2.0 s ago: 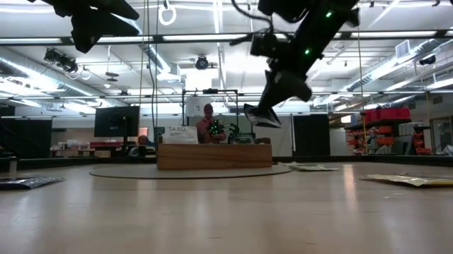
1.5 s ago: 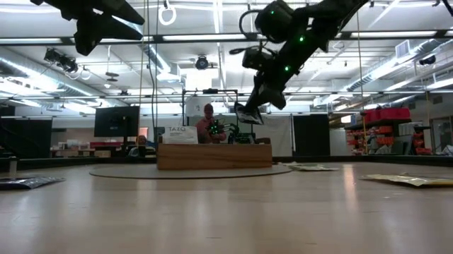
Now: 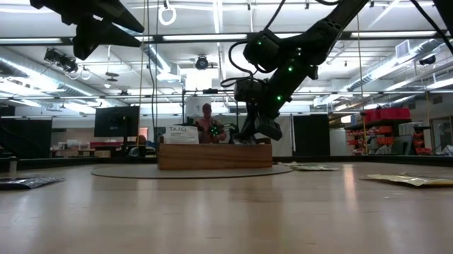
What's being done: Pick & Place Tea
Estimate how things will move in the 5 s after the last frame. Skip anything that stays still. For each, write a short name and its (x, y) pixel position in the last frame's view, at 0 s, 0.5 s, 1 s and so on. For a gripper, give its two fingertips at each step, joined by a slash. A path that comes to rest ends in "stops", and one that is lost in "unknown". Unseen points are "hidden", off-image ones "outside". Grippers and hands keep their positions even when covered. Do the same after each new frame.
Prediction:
dark blue tea packet: (21, 183) (21, 183) (21, 183) (21, 183) (22, 183) (24, 184) (37, 185) (47, 185) (43, 185) (48, 179) (101, 151)
robot's left gripper: (141, 44)/(144, 31) (140, 45)/(142, 31) (95, 84)/(93, 72) (59, 146)/(49, 143) (38, 183)/(21, 183) (46, 188)/(39, 188) (68, 177)/(68, 177) (83, 168)/(76, 167) (77, 184)/(45, 184) (71, 195)/(58, 197) (125, 159)/(125, 159)
robot's right gripper: (241, 136)/(241, 134) (239, 129)/(239, 121) (238, 93)/(240, 90) (238, 79)/(242, 80) (246, 65)/(249, 69) (253, 67)/(257, 71) (253, 67)/(258, 72) (254, 68)/(259, 74) (261, 76)/(266, 81) (263, 78)/(269, 83) (257, 63)/(263, 76)

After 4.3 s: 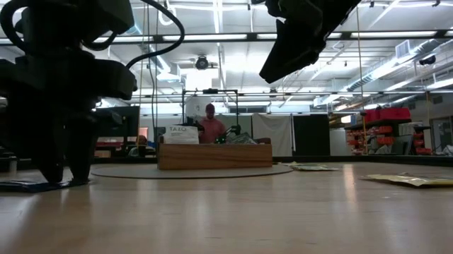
dark blue tea packet: (38, 185) (62, 171) (160, 119) (188, 82) (209, 57) (215, 55) (226, 63) (252, 77) (262, 93) (253, 110) (248, 125)
robot's left gripper: (74, 194)/(48, 198) (92, 181)/(91, 181) (167, 120)/(166, 120) (208, 64)/(208, 64) (213, 58)/(213, 58) (219, 52)/(219, 51) (221, 53)/(221, 53) (240, 21)/(242, 16) (202, 0)/outside (167, 2)/outside (168, 13)/(168, 7)
robot's right gripper: (262, 76)/(267, 81) (261, 71)/(267, 81) (245, 42)/(250, 61) (240, 31)/(246, 55) (228, 22)/(235, 47) (222, 32)/(228, 51) (228, 46)/(229, 46) (256, 57)/(256, 57) (262, 71)/(262, 71) (257, 93)/(257, 93) (252, 112)/(252, 112)

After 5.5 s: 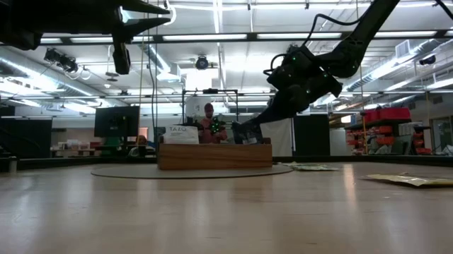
robot's left gripper: (170, 19)/(170, 13) (171, 20)/(171, 14) (171, 19)/(170, 14) (171, 22)/(171, 16) (173, 27)/(173, 22) (174, 30)/(174, 25) (175, 51)/(175, 47) (175, 53)/(175, 49) (182, 44)/(182, 40) (183, 56)/(183, 51) (183, 56)/(184, 52)
robot's right gripper: (254, 121)/(254, 121) (255, 129)/(255, 129) (252, 123)/(252, 123) (262, 105)/(267, 110) (273, 101)/(277, 108) (276, 30)/(276, 32) (303, 7)/(303, 9) outside (335, 12)/(329, 27) (406, 54)/(397, 70) (410, 108)/(405, 119)

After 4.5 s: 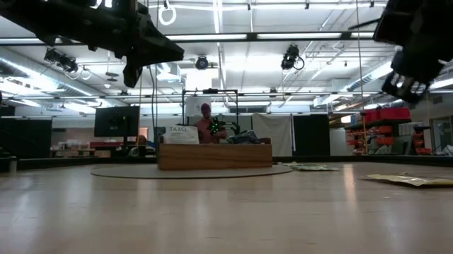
yellow tea packet: (412, 181) (412, 181) (412, 181) (412, 181) (408, 180) (401, 180) (416, 181) (416, 181) (411, 182) (389, 181) (387, 174)
robot's right gripper: (406, 54)/(397, 70) (410, 108)/(405, 119) (423, 142)/(405, 157) (412, 169)/(396, 178) (418, 192)/(403, 192) (409, 195)/(408, 195) (398, 161)/(397, 161) (441, 145)/(426, 152) (448, 187)/(419, 185) (413, 200)/(408, 198) (407, 183)/(407, 183)

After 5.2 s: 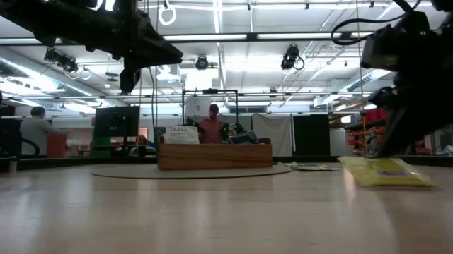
yellow tea packet: (386, 171) (351, 173) (315, 174) (287, 176) (287, 176) (287, 176) (286, 173) (282, 160) (279, 147) (272, 128) (259, 100)
robot's left gripper: (182, 60)/(182, 55) (184, 49)/(185, 43) (220, 55)/(223, 31) (243, 67)/(248, 40) (242, 72)/(247, 45) (242, 72)/(247, 45) (241, 72)/(246, 46) (241, 73)/(246, 46) (241, 73)/(246, 47) (234, 90)/(242, 66) (233, 91)/(241, 66)
robot's right gripper: (384, 156)/(384, 156) (344, 114)/(344, 114) (312, 85)/(312, 85) (310, 81)/(310, 81) (303, 119)/(297, 122) (289, 161)/(285, 159) (284, 184)/(281, 180) (287, 191)/(287, 189) (286, 175)/(286, 175) (264, 106)/(264, 106) (257, 90)/(257, 90)

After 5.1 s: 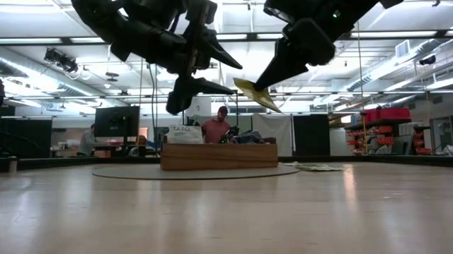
yellow tea packet: (257, 95) (247, 82) (244, 84) (236, 96) (222, 114) (219, 125) (216, 136) (215, 144) (215, 148) stops
robot's left gripper: (232, 92)/(240, 68) (234, 85)/(239, 69) (237, 76)/(237, 75) (232, 85)/(232, 85) (219, 104)/(219, 104) (214, 113)/(214, 113) (213, 125)/(213, 125) (212, 134)/(212, 134) (211, 139)/(212, 138) (209, 130)/(214, 126) (215, 93)/(220, 86)
robot's right gripper: (256, 88)/(256, 88) (245, 72)/(245, 72) (253, 62)/(254, 63) (270, 61)/(274, 68) (295, 62)/(300, 68) (296, 71)/(301, 75) (296, 74)/(301, 77) (295, 75)/(300, 77) (294, 75)/(299, 77) (292, 76)/(298, 79) (298, 87)/(302, 90)

